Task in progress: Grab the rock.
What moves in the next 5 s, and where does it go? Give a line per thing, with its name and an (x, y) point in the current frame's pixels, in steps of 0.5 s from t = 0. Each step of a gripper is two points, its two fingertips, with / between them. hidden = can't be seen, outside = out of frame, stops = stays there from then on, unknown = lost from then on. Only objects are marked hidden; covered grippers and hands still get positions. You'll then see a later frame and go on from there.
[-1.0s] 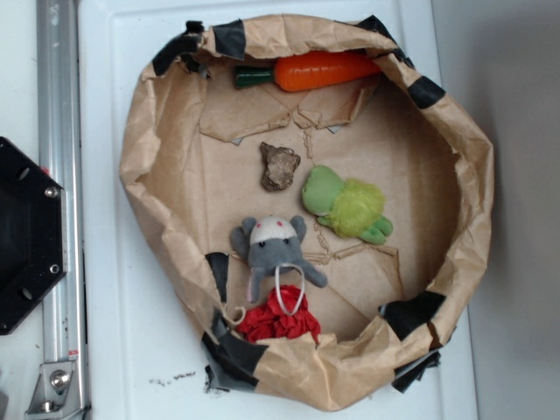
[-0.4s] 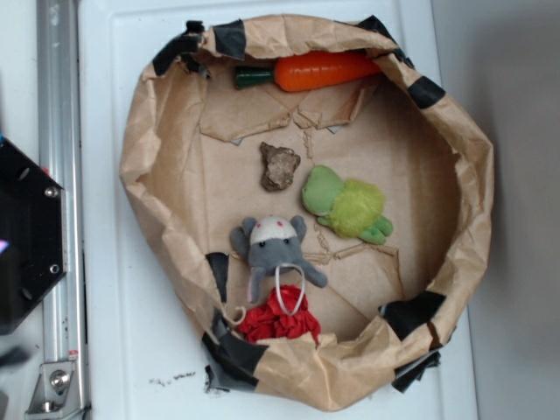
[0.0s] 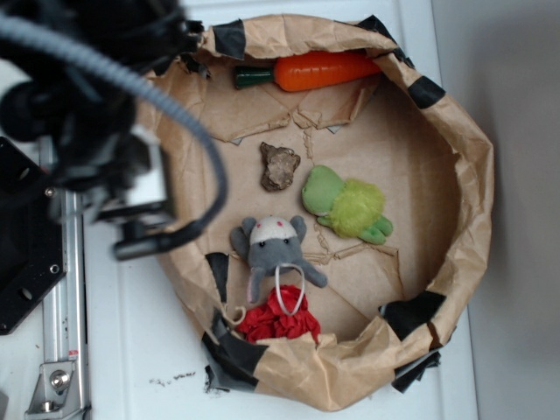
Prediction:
brown rock: (279, 166) (279, 166) (279, 166) (279, 166) (227, 163) hidden hidden (216, 179) stops
gray plush donkey: (274, 250) (274, 250) (274, 250) (275, 251) (266, 260) (228, 234) (219, 226) (218, 223) stops
green plush turtle: (347, 205) (347, 205) (347, 205) (349, 205) (341, 235) (307, 256) (299, 257) (299, 253) stops
red crumpled flower: (280, 321) (280, 321) (280, 321) (280, 321) (283, 324) (256, 310) (256, 307) (261, 307) stops
robot's right gripper: (136, 60)/(154, 192) (211, 93)/(274, 163) (239, 122)/(312, 163) (270, 125)/(329, 174) (273, 146)/(317, 204) (263, 180)/(287, 220) (268, 190)/(281, 210) (254, 141)/(288, 187) (220, 88)/(282, 167) (225, 92)/(278, 175) (225, 119)/(273, 196)

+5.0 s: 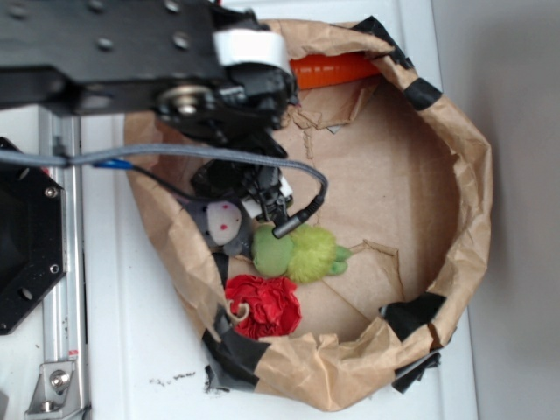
brown rock: (216, 179) (216, 179) (216, 179) (216, 179) (216, 179) (215, 175) (220, 177) (219, 176) (218, 172) (303, 135) (316, 98)
gray plush donkey: (217, 221) (220, 222) (220, 222) (222, 220) (222, 220) (224, 219) (228, 218) (226, 217) stops
green plush turtle: (299, 252) (301, 235) stops
robot's right gripper: (225, 119)/(273, 196) (198, 124)/(271, 177) (182, 146)/(261, 175) (213, 155)/(290, 181) (211, 156)/(288, 181) (174, 146)/(252, 168) (198, 159)/(264, 180) (201, 156)/(258, 174) (210, 150)/(266, 173) (320, 99)/(377, 154) (319, 55)/(374, 147)

